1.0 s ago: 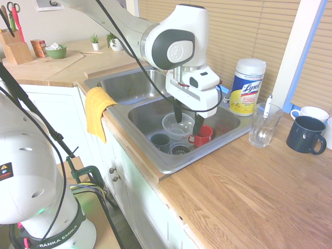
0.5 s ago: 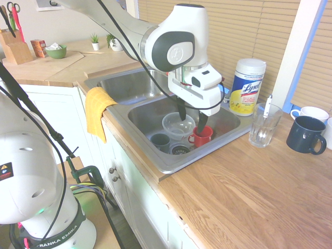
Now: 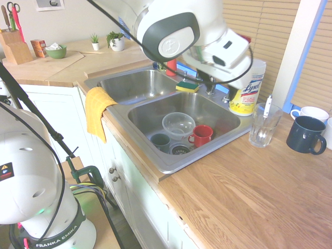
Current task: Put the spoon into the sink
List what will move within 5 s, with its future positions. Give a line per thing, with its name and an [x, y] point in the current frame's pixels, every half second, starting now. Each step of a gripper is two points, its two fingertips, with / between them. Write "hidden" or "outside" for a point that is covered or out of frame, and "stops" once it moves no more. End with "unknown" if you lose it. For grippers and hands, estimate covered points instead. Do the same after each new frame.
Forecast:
white-handled spoon: [265, 118] [265, 118] [264, 118] [263, 118] [263, 118] [263, 113] [261, 89] [255, 69] [205, 101] [200, 137] [196, 147]
gripper: [231, 97]/[211, 86] [266, 88]/[245, 76] [283, 103]/[261, 91] [281, 106]/[259, 96] [276, 104]/[262, 98] [272, 100]/[267, 98] [277, 94]/[276, 94] [266, 45]/[266, 45] [208, 80]/[208, 80] [206, 116]/[206, 116] [200, 125]/[200, 125]

